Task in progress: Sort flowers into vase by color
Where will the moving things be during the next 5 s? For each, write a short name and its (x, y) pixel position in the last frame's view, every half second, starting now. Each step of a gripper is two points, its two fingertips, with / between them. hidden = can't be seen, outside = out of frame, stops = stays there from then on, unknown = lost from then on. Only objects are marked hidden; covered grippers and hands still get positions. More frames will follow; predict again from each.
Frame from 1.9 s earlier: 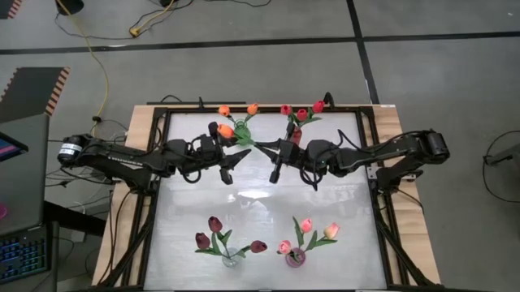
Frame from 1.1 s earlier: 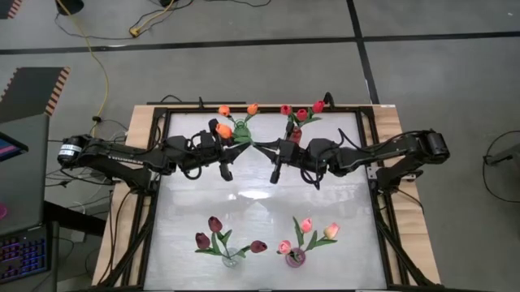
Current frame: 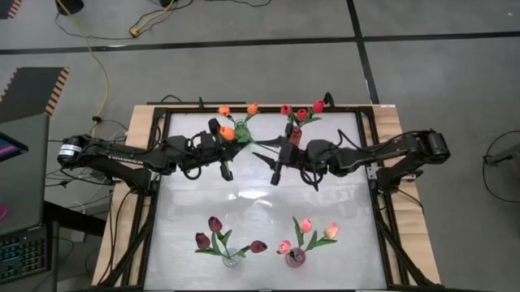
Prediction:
orange tulip: (242, 139) (239, 133) (231, 121) (225, 111) (228, 111) (232, 112) (234, 115) (231, 117) stops
robot's left gripper: (249, 139)/(249, 140) (245, 134)/(245, 134) (234, 120)/(234, 120) (226, 105)/(226, 105) (226, 105)/(226, 105) (227, 107)/(227, 107) (237, 112)/(237, 112) (229, 107)/(234, 113) (222, 106)/(226, 112) (217, 102)/(226, 114) (188, 106)/(195, 116)
robot's right gripper: (253, 153)/(256, 143) (267, 157)/(270, 144) (281, 162)/(283, 149) (279, 165)/(282, 152) (279, 165)/(281, 152) (279, 165)/(281, 152) (279, 165)/(281, 152) (279, 165)/(281, 152) (279, 165)/(281, 152) (279, 165)/(281, 152) (299, 149)/(301, 139)

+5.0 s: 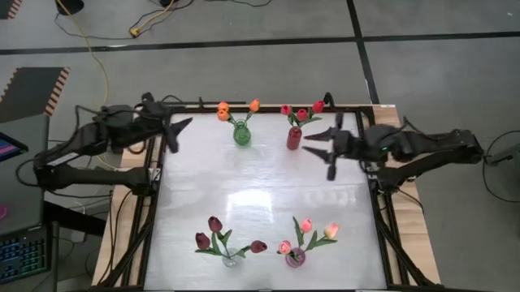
robot's left gripper: (188, 106)/(195, 116) (193, 140)/(193, 140) (193, 152)/(193, 153) (196, 157)/(196, 157) (202, 159)/(202, 159) stops
robot's right gripper: (299, 149)/(301, 139) (315, 157)/(315, 155) (316, 167)/(316, 167) (319, 172)/(319, 171) (322, 168)/(322, 168) (325, 165)/(325, 165) (325, 161)/(325, 160) stops

